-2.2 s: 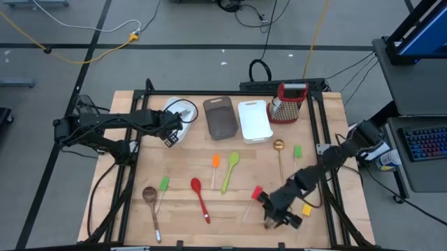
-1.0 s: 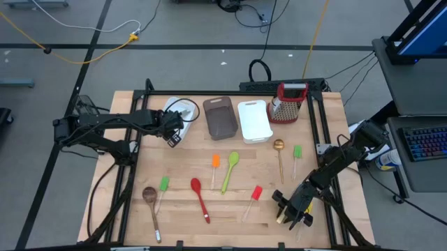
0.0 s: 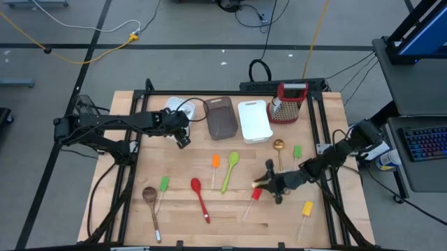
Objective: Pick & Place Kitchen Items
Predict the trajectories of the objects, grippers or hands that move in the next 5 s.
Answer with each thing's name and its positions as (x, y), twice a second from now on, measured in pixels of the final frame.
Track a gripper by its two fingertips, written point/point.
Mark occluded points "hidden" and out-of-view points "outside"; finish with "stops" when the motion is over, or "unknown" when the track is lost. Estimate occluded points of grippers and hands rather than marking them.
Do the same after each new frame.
knife with pale yellow handle: (274, 178) (267, 158) (254, 143) (246, 138) (240, 137) (235, 136) (231, 135) (229, 133) (227, 131) (222, 128) (208, 121)
robot's left gripper: (183, 125)/(186, 130) (199, 121)/(202, 127) (206, 123)/(209, 128) (211, 121)/(214, 126) (211, 124)/(213, 130) (209, 126)/(210, 133) (209, 127)/(211, 134) (211, 126)/(214, 131) (213, 125)/(215, 130) (214, 124)/(214, 126) (208, 120)/(208, 121)
robot's right gripper: (255, 187)/(254, 184) (247, 155)/(248, 152) (233, 139)/(234, 136) (227, 133)/(228, 130) (216, 132)/(216, 129) (215, 134)/(216, 131) (215, 134)/(215, 131) (214, 133)/(215, 130) (213, 131)/(214, 127) (213, 130)/(214, 127) (212, 137)/(213, 129)

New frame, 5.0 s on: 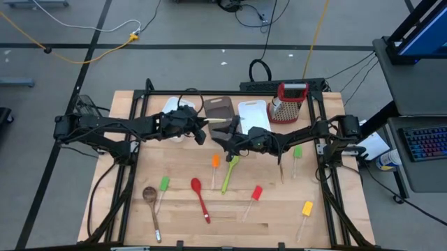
knife with pale yellow handle: (208, 121) (194, 114) (179, 111) (169, 118) stops
robot's left gripper: (208, 120)/(208, 121) (187, 111)/(188, 112) (162, 113)/(163, 114) (160, 119)/(161, 120) (165, 126)/(167, 126) (161, 128)/(165, 129) (161, 125)/(165, 127) (166, 125)/(170, 127) (184, 121)/(187, 123) (187, 114)/(190, 117) (184, 110)/(188, 112)
robot's right gripper: (212, 137)/(213, 129) (213, 139)/(214, 131) (213, 140)/(214, 132) (213, 140)/(214, 132) (213, 140)/(214, 132) (213, 140)/(214, 132) (213, 140)/(214, 132) (213, 141)/(214, 133) (216, 152)/(216, 145) (226, 173)/(223, 166) (227, 174)/(224, 168)

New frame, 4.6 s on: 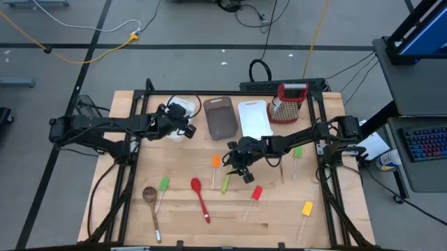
lime green spoon: (230, 172) (230, 172) (229, 172) (230, 175) (232, 180) (232, 177) (231, 156) (228, 129) (234, 114) (246, 113) (250, 115)
robot's right gripper: (226, 173)/(223, 166) (228, 175)/(225, 169) (227, 180)/(224, 174) (231, 189)/(227, 186) (230, 189)/(229, 188) (225, 184)/(224, 182) (220, 160)/(219, 159) (219, 129)/(219, 127) (229, 106)/(230, 104) (239, 107)/(240, 105) (243, 111)/(244, 109)

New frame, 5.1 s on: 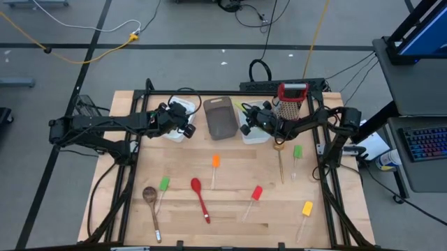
red spoon: (200, 199) (200, 199) (200, 199) (200, 199) (200, 199) (200, 199) (200, 199) (200, 199) (200, 199) (201, 197) (209, 176)
robot's left gripper: (186, 113)/(190, 116) (186, 113)/(190, 116) (186, 113)/(190, 116) (186, 113)/(190, 116) (194, 128)/(195, 132) (189, 143)/(189, 148) (194, 156)/(193, 160) (203, 177)/(197, 186) (205, 192)/(199, 198) (202, 196)/(200, 197) (210, 176)/(209, 177)
robot's right gripper: (242, 112)/(244, 110) (239, 112)/(243, 107) (234, 120)/(239, 113) (235, 141)/(238, 133) (235, 154)/(238, 145) stops

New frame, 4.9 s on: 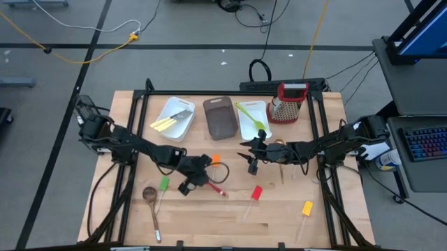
red spoon: (207, 182) (213, 153) (214, 143) (217, 135) (219, 132) (219, 130) (220, 130) (226, 127) (243, 119) (249, 119) (250, 122)
robot's left gripper: (208, 181)/(207, 182) (213, 151)/(213, 152) (213, 143)/(213, 144) (217, 134)/(217, 135) (218, 131)/(218, 132) (218, 129)/(218, 131) (218, 130)/(219, 132) (217, 129)/(219, 134) (216, 125)/(219, 131) (213, 117)/(217, 122) (214, 114)/(217, 120)
robot's right gripper: (237, 153)/(239, 144) (237, 152)/(239, 144) (239, 144)/(244, 137) (237, 132)/(242, 127) (227, 132)/(230, 126) (219, 125)/(221, 120) (219, 123)/(220, 122) (220, 124)/(220, 123) (238, 112)/(239, 111) (243, 112)/(244, 111) (243, 114)/(244, 113)

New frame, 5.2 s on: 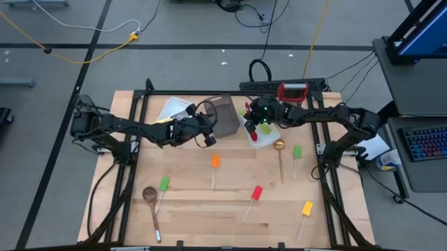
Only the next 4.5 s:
robot's left gripper: (215, 115)/(218, 120) (215, 115)/(218, 121) (212, 124)/(215, 129) (200, 135)/(203, 140) (187, 162)/(190, 166) (165, 193)/(171, 195) (144, 216)/(151, 216) (150, 222)/(156, 222) (156, 222)/(163, 222) (164, 222)/(170, 221)
robot's right gripper: (243, 115)/(245, 113) (243, 114)/(246, 110) (238, 120)/(241, 114) (234, 130)/(237, 125) (228, 132)/(231, 126) (226, 130)/(229, 124) (226, 128)/(229, 121) (225, 125)/(228, 118) stops

